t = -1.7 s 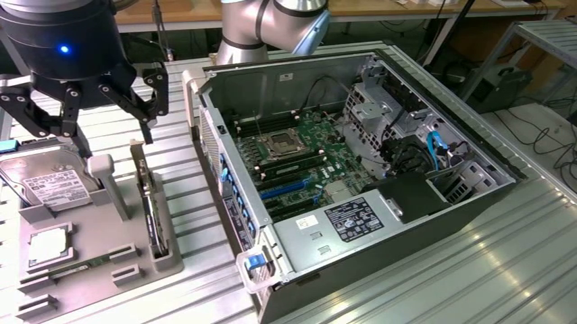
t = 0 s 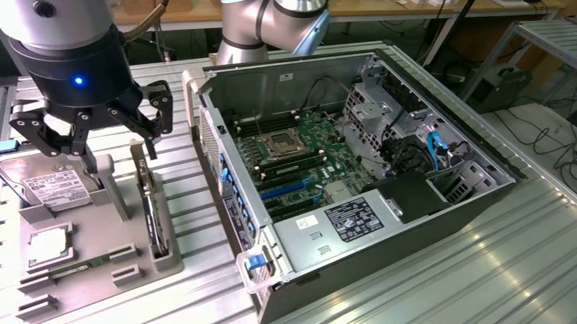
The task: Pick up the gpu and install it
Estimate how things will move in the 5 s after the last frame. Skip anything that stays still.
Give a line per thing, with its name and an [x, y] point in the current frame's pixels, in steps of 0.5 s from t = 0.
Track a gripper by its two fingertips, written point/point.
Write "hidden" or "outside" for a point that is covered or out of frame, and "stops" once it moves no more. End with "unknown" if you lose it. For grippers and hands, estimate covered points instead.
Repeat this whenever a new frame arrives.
gripper: [150, 155]/[97, 168] [151, 157]/[98, 170] [151, 159]/[98, 171] [151, 160]/[99, 172] [150, 163]/[98, 175] [149, 168]/[96, 179] [148, 170]/[95, 181] stops

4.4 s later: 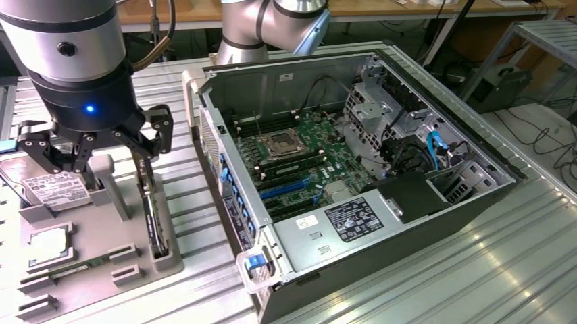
gripper: [147, 173]/[95, 184] [148, 174]/[95, 185] [148, 175]/[96, 186] [148, 176]/[96, 187] [148, 177]/[96, 188] [147, 180]/[96, 191] [146, 187]/[96, 198] [147, 194]/[97, 204] [162, 197]/[116, 210] [166, 209]/[123, 222] [167, 210]/[125, 223]

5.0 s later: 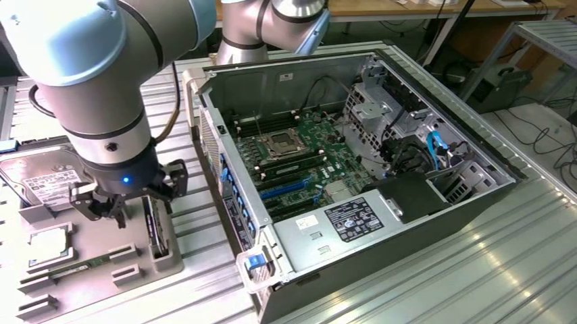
gripper: [167, 210]/[125, 223] [168, 212]/[126, 224] [164, 214]/[132, 224] [165, 215]/[133, 224] [166, 215]/[135, 225] [162, 217]/[140, 224] [163, 218]/[141, 224] [163, 219]/[142, 226] [162, 220]/[143, 226] [159, 221]/[147, 225] [159, 221]/[147, 225]

